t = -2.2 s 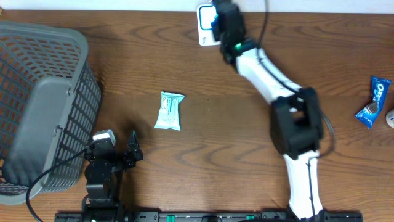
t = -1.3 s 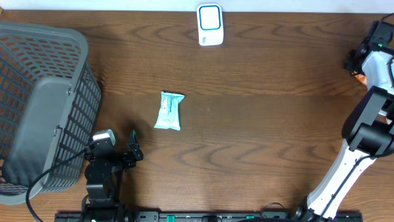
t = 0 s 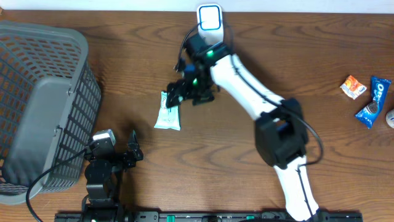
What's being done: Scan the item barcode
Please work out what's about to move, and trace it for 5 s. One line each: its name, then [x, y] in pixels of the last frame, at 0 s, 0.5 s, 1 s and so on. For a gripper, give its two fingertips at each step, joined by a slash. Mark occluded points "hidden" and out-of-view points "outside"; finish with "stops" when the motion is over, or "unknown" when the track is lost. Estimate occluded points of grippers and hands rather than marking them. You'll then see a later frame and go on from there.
light teal wipes pack: [169, 111] [169, 112] [185, 104] [196, 92] [182, 84] [168, 75] [154, 68] [143, 62] [149, 65] [161, 82] [174, 98]
robot's right gripper: [168, 106]/[192, 104] [170, 115]/[171, 115] [191, 114]/[191, 114] [200, 100]/[200, 100] [193, 85]/[193, 84] [164, 78]/[164, 78] [145, 56]/[144, 56] [135, 60]/[135, 59] [148, 65]/[148, 65] [163, 90]/[162, 90] [180, 98]/[181, 98]

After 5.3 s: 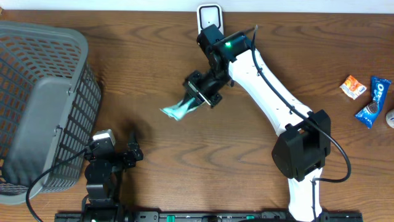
light teal wipes pack: [181, 109] [184, 87] [187, 80] [191, 76] [197, 46] hidden [224, 6] [228, 12] [310, 8] [359, 42] [366, 66]
robot's right gripper: [182, 107]/[182, 108] [174, 83]/[174, 83] [184, 84]/[184, 85] [190, 75]/[190, 75] [206, 37]/[206, 38] outside [222, 6]/[222, 6] [218, 12]/[218, 13] [331, 19]/[331, 20] [359, 44]/[364, 52] [355, 16]/[374, 39]

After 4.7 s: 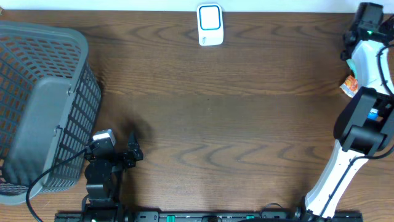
robot's right gripper: [364, 35]/[377, 58] outside/[377, 5] outside [381, 40]/outside [385, 92]/outside [351, 91]/outside [334, 97]/[384, 99] [335, 124]/[391, 123] [316, 122]/[365, 119] [304, 118]/[346, 115] [301, 116]/[338, 117]

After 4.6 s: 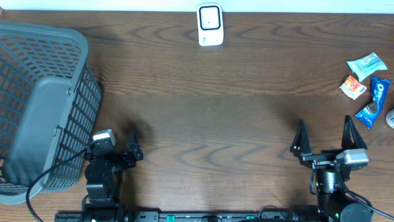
robot's left gripper: [103, 138]/[132, 132] [103, 138]/[132, 132] [103, 138]/[132, 132] [103, 138]/[132, 132] [103, 138]/[132, 132] [98, 130]/[129, 124] stops
robot's right gripper: [303, 118]/[345, 115] [300, 116]/[336, 119] [296, 122]/[329, 127] stops

